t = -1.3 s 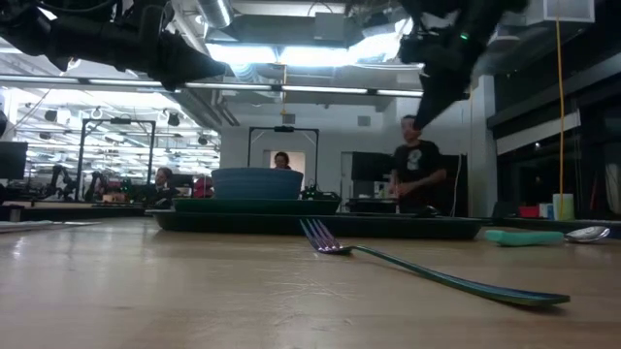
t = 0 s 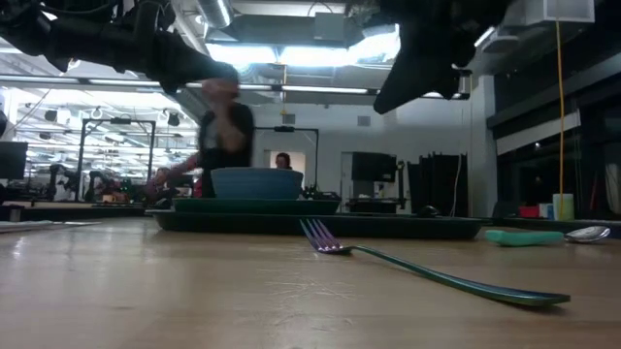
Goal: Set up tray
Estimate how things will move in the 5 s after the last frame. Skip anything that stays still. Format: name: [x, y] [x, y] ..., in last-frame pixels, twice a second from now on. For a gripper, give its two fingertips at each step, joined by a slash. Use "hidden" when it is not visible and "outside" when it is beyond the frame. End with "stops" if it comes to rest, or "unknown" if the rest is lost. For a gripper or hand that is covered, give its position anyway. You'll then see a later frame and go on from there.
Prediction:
iridescent metal fork: [427, 272] [427, 272] [427, 272] [427, 272] [427, 272] [427, 272] [427, 272] [427, 272] [427, 272] [435, 271] [446, 269]
robot's left gripper: [224, 71]/[224, 70] [224, 72]/[224, 71] [224, 74]/[224, 73] [218, 69]/[218, 68] [213, 58]/[213, 58] [186, 57]/[186, 56] [176, 55]/[176, 55] [176, 55]/[176, 55] [175, 62]/[175, 61] [175, 65]/[175, 65] [174, 67]/[174, 67]
robot's right gripper: [374, 110]/[374, 110] [361, 60]/[361, 60] [376, 57]/[376, 57] [375, 57]/[376, 60] [370, 60]/[372, 64] [367, 61]/[369, 64] [363, 116]/[373, 125] [352, 147]/[385, 165] [358, 232]/[387, 232] [364, 248]/[392, 245] [375, 255]/[401, 248]

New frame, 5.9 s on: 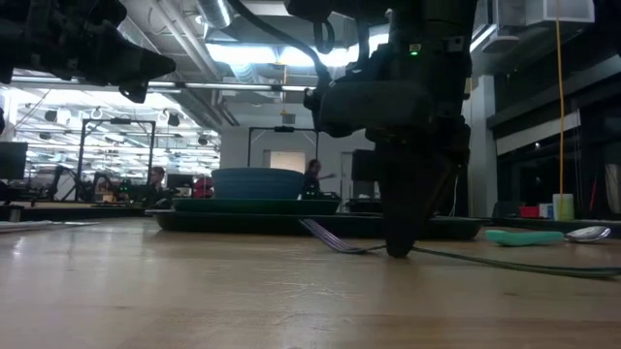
iridescent metal fork: [454, 256] [433, 203] [409, 160] [376, 155] [346, 149] [337, 143] [352, 144] [371, 151] [368, 167] [366, 183] [365, 196]
robot's left gripper: [174, 67]/[174, 67] [174, 67]/[174, 67] [174, 70]/[174, 70] [174, 70]/[174, 70] [174, 72]/[173, 72] [176, 70]/[176, 70] [186, 68]/[186, 68] [187, 58]/[187, 58] stops
robot's right gripper: [394, 254]/[396, 253] [387, 236]/[388, 236] [357, 131]/[357, 132] [330, 121]/[330, 121] [314, 131]/[314, 131] [306, 131]/[306, 132] [339, 127]/[340, 127] [362, 142]/[363, 142] [366, 148]/[367, 149] [369, 183]/[370, 183] [370, 198]/[371, 198]

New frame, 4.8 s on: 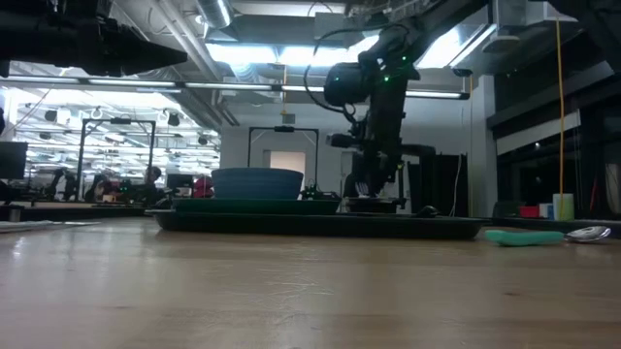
iridescent metal fork: [365, 193] [364, 199] [361, 203] [359, 206] [359, 207] [360, 211] stops
robot's right gripper: [371, 194]/[372, 194] [372, 202]/[372, 202] [370, 207]/[371, 207] [367, 211]/[368, 211] [367, 211]/[369, 211] [368, 211]/[370, 211] [367, 211]/[372, 211] [370, 180]/[375, 180] [382, 135]/[386, 135] [424, 145]/[424, 145] [474, 137]/[474, 137]

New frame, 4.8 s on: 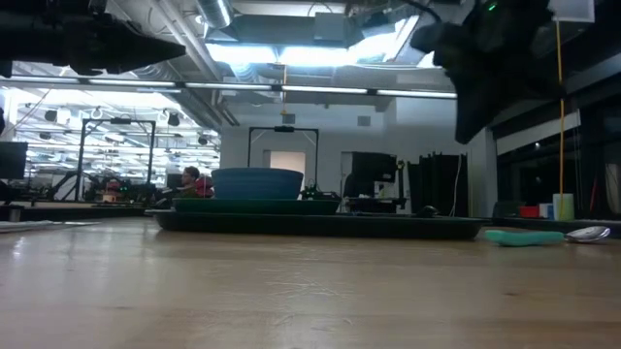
robot's right gripper: [456, 142]/[456, 142] [525, 138]/[525, 138] [565, 144]/[569, 144] [543, 147]/[545, 147] [522, 149]/[551, 150] [513, 208]/[548, 212] [513, 217]/[546, 220] [518, 243]/[552, 244] [526, 246]/[560, 245] [540, 247]/[571, 243] [556, 248]/[577, 242]

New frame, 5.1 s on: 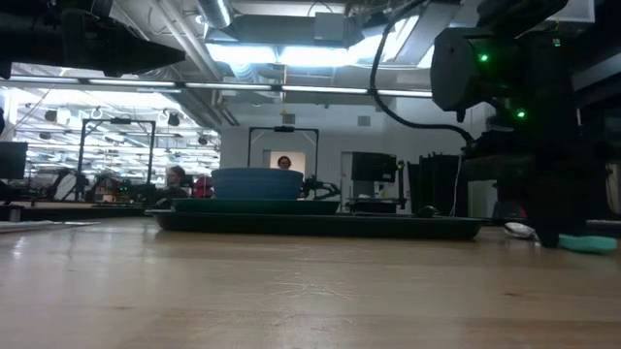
spoon with teal handle: [561, 239] [556, 238] [553, 238] [552, 238] [554, 239] [555, 239] [554, 239] [558, 233] [565, 198] [534, 162] [464, 142]
robot's left gripper: [185, 57]/[185, 57] [185, 57]/[185, 57] [182, 58]/[182, 58] [182, 57]/[182, 57] [182, 57]/[182, 57] [182, 57]/[182, 57] [182, 57]/[182, 57] [182, 57]/[182, 57] [182, 58]/[182, 58] [180, 71]/[180, 71] [180, 71]/[180, 71]
robot's right gripper: [558, 248]/[580, 242] [542, 244]/[569, 241] [536, 247]/[564, 244] [535, 246]/[564, 243] [532, 242]/[559, 238] [528, 252]/[555, 250] [534, 250]/[552, 248] [537, 247]/[546, 247] [554, 204]/[562, 204] [516, 164]/[521, 164] [442, 138]/[445, 140]

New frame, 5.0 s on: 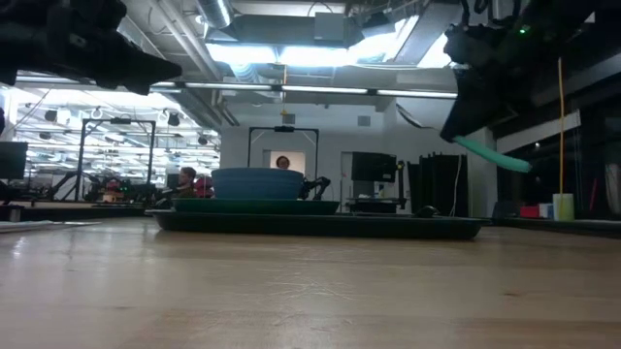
spoon with teal handle: [464, 142] [422, 142] [388, 129] [373, 121] [361, 107] [360, 111] [367, 113] [370, 130] [368, 157] [367, 184] [365, 189]
robot's left gripper: [180, 71]/[180, 71] [186, 76]/[186, 76] [186, 76]/[186, 76] [186, 76]/[186, 76] [184, 69]/[184, 69] [175, 64]/[175, 64] [179, 74]/[179, 74] [180, 83]/[180, 83] [180, 86]/[180, 86] [179, 92]/[179, 92] [179, 93]/[179, 93]
robot's right gripper: [442, 138]/[445, 140] [403, 142]/[407, 143] [371, 125]/[374, 127] [361, 118]/[364, 120] [347, 99]/[350, 102] [346, 104]/[349, 106] [355, 113]/[358, 116] [355, 120]/[359, 122] [346, 173]/[351, 174] [351, 190]/[356, 191] [350, 195]/[355, 196]

